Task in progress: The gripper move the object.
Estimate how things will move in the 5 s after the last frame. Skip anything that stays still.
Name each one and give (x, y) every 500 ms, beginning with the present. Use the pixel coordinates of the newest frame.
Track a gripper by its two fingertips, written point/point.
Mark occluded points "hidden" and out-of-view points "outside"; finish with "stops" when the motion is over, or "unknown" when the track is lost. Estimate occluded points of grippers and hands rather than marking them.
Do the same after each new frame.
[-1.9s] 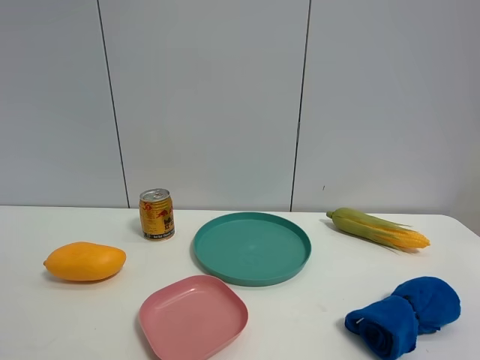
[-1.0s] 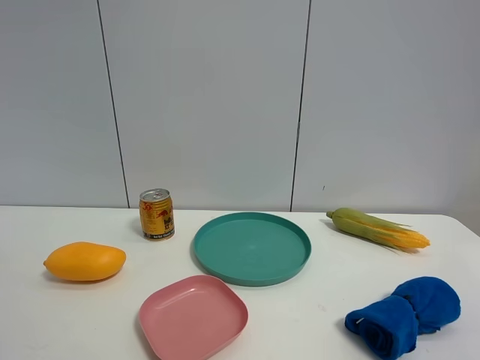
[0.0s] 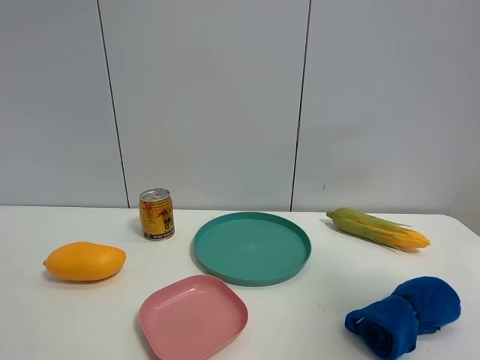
corn cob with green husk: (377, 229) (377, 229) (377, 229) (377, 229) (377, 229) (377, 229) (377, 229) (374, 230) (366, 202) (342, 163) (280, 154)
black robot gripper: outside (414, 191)/(467, 164) (391, 192)/(437, 167) (364, 204)/(403, 182) (349, 220)/(386, 202) (352, 229)/(390, 214) (348, 237)/(385, 222) (350, 239)/(378, 226) (345, 210)/(369, 198) (319, 172)/(344, 160) (260, 169)/(286, 157)

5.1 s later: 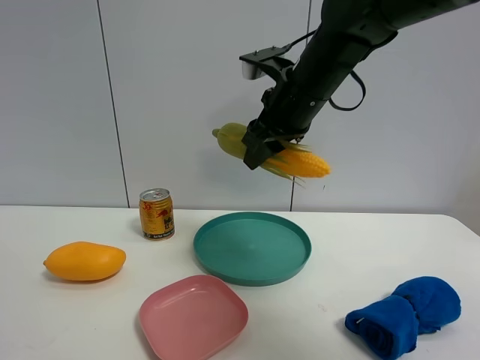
corn cob with green husk: (270, 152) (259, 194) (250, 227) (248, 235) (247, 239) stops
black robot gripper: (251, 169)/(277, 157) (237, 208)/(262, 196) (227, 239)/(251, 229) (222, 246)/(253, 234) (219, 238)/(254, 223) (225, 192)/(267, 176) (251, 124)/(302, 116) outside outside outside outside

